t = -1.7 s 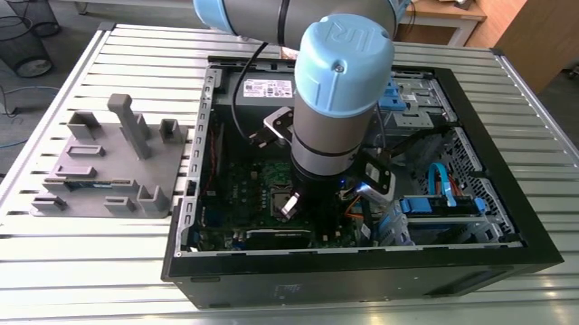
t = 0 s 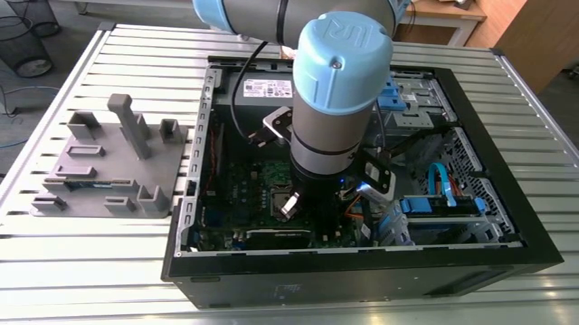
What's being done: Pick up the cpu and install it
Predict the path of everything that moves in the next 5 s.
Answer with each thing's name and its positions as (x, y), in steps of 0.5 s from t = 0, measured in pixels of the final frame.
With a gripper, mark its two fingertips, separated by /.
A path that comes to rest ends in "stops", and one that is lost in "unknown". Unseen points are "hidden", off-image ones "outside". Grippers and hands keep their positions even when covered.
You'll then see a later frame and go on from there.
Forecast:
gripper: (313, 214)/(313, 214) (313, 213)/(313, 213) (314, 211)/(313, 211) (313, 210)/(313, 211) (311, 210)/(311, 210) (310, 209)/(310, 209) (308, 209)/(308, 209) (305, 209)/(305, 210) stops

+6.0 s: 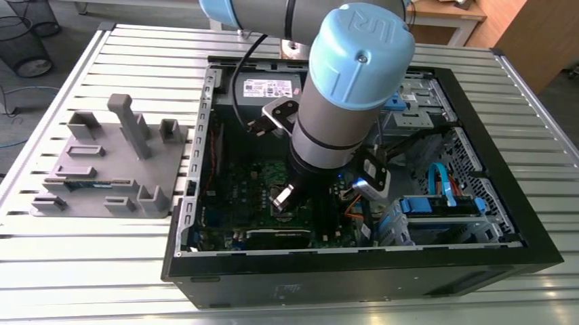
gripper: (301, 206)/(301, 207) (301, 206)/(301, 207) (302, 205)/(301, 205) (302, 202)/(302, 203) (302, 200)/(302, 200) (302, 196)/(302, 196) (302, 191)/(302, 191) stops

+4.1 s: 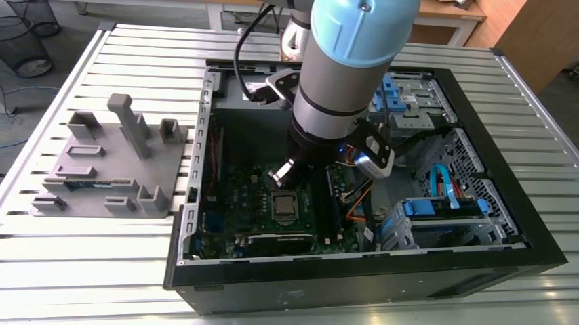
gripper: (302, 188)/(302, 188) (303, 187)/(303, 187) (304, 187)/(304, 188) (304, 190)/(304, 190) (305, 194)/(305, 194) (305, 198)/(305, 198) (305, 201)/(305, 201) (305, 202)/(305, 202) (305, 206)/(305, 207) stops

